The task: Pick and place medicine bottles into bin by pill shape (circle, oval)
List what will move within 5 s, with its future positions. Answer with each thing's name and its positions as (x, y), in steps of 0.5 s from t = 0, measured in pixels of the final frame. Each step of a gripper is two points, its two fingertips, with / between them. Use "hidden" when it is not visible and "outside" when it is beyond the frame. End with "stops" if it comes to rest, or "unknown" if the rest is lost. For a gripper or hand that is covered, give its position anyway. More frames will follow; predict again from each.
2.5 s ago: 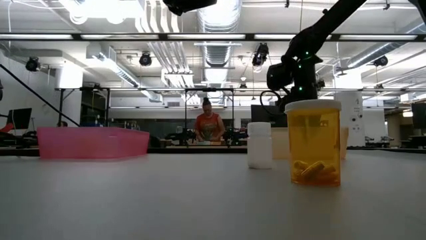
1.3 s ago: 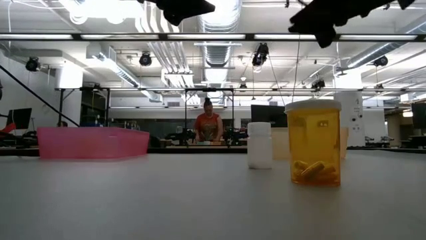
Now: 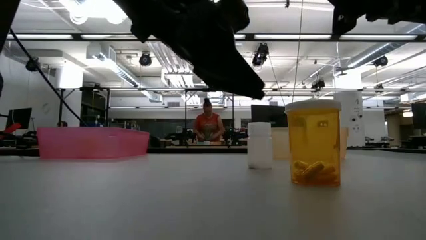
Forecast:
white medicine bottle: (260, 145) (260, 145) (260, 145) (260, 145) (260, 145) (265, 116) hidden hidden hidden hidden hidden
robot's left gripper: (258, 93)/(257, 85) (260, 109)/(260, 104) (258, 117)/(259, 112) (262, 127)/(263, 124) (262, 127)/(263, 124) (263, 115)/(263, 113) outside outside outside outside outside

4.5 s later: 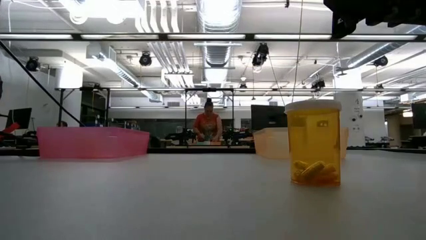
white medicine bottle: hidden hidden hidden (208, 65) (143, 101) (127, 107) (124, 120) (120, 127) (116, 133) hidden hidden
robot's left gripper: outside outside outside (203, 73)/(206, 70) (144, 89)/(150, 90) (126, 98)/(133, 98) (120, 117)/(128, 117) (118, 122)/(126, 122) (116, 127)/(123, 127) (112, 130)/(122, 129) (116, 124)/(127, 123)

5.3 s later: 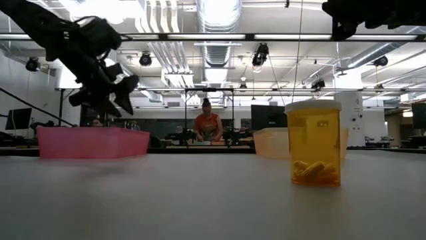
small clear bottle with red pills: hidden hidden hidden hidden hidden hidden hidden hidden hidden (358, 113) (296, 101)
robot's left gripper: (120, 114)/(131, 112) (158, 66)/(163, 59) (168, 29)/(169, 21) (168, 30)/(168, 21) (168, 30)/(168, 21) (167, 33)/(168, 24) (167, 33)/(168, 24) (167, 33)/(168, 24) (167, 33)/(168, 24) (167, 33)/(168, 24) (164, 45)/(164, 39)
robot's right gripper: (328, 3)/(323, 7) outside/(318, 2) (309, 23)/(306, 29) (362, 65)/(361, 70) outside outside outside outside outside (369, 99)/(372, 103) (240, 77)/(244, 81)

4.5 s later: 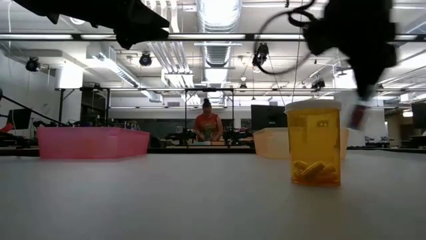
small clear bottle with red pills: (358, 113) (296, 101) (233, 88) (171, 75) (170, 73) (161, 80) (135, 92) (110, 113) hidden hidden hidden
robot's left gripper: (167, 33)/(168, 24) (164, 45)/(164, 39) (169, 73)/(168, 70) (174, 78)/(174, 76) (174, 77)/(174, 77) (172, 79)/(173, 79) (134, 98)/(137, 99) (106, 113)/(110, 113) (99, 127)/(103, 128) (97, 126)/(104, 128) (110, 101)/(116, 102)
robot's right gripper: (369, 99)/(372, 103) (240, 77)/(244, 81) (183, 76)/(186, 78) (176, 64)/(179, 67) (175, 62)/(177, 66) (187, 48)/(192, 54) (236, 38)/(241, 44) (265, 55)/(268, 61) (279, 53)/(282, 59) (280, 54)/(284, 61) (280, 55)/(282, 63)

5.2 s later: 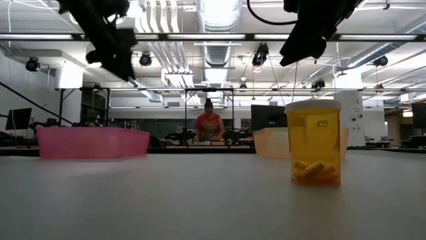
amber pill bottle with white cap: (314, 143) (314, 143) (314, 143) (314, 143) (314, 143) (318, 138) (300, 116) (241, 91) (183, 101) (146, 126) (140, 139)
robot's left gripper: (126, 81)/(132, 80) (164, 28)/(166, 20) outside (193, 14)/(190, 5) (200, 9)/outside (198, 7)/outside (198, 7)/outside (188, 23)/(184, 15) (166, 10)/(161, 2) (165, 10)/(160, 2) (163, 9)/(158, 1)
robot's right gripper: (282, 55)/(282, 64) (326, 21)/(310, 41) (371, 21)/(341, 46) (371, 53)/(344, 72) (366, 115)/(324, 121) (335, 130)/(293, 142) (329, 120)/(296, 131) (237, 84)/(233, 89) (181, 95)/(183, 98) (143, 120)/(148, 122) (134, 132)/(141, 134)

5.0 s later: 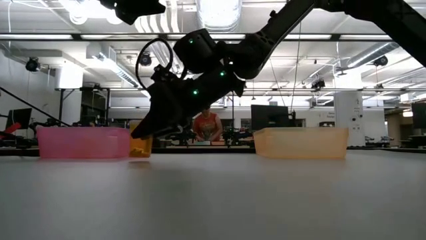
amber pill bottle with white cap: (140, 139) (142, 142) (146, 143) (150, 143) (153, 143) (153, 143) (153, 143) (153, 143) (151, 131) (146, 91) (132, 87)
robot's left gripper: (163, 9)/(158, 1) (163, 9)/(158, 1) (163, 9)/(158, 0) (160, 14)/(155, 4) (154, 31)/(149, 22) (157, 102)/(153, 102) (158, 129)/(154, 132) (159, 130)/(155, 132) (157, 120)/(154, 121) (150, 83)/(149, 82) (133, 79)/(136, 79)
robot's right gripper: (134, 132)/(141, 134) (133, 133)/(142, 134) (141, 120)/(148, 123) (145, 130)/(154, 133) (210, 84)/(211, 92) (255, 54)/(253, 64) (265, 53)/(262, 62) (265, 55)/(261, 64) (265, 55)/(261, 64) (265, 57)/(262, 65) (269, 58)/(264, 62)

